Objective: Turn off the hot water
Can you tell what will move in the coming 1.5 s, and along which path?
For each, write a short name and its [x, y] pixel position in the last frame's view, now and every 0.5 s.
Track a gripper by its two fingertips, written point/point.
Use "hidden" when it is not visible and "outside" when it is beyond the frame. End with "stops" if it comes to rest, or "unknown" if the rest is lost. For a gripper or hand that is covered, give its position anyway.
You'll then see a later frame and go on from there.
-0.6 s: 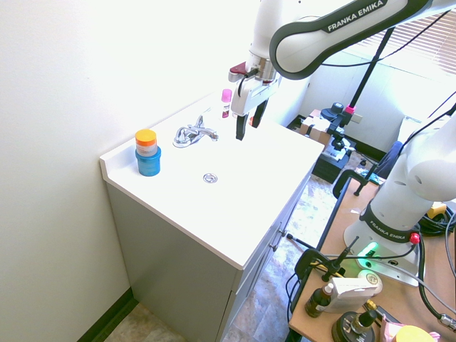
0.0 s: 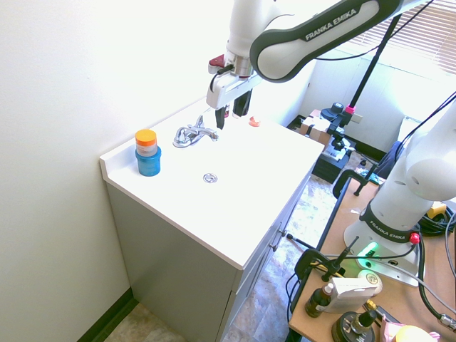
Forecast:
robot gripper: [221, 128]/[239, 116] [207, 132]/[227, 118] [198, 133]/[217, 120] [190, 134]/[209, 123]

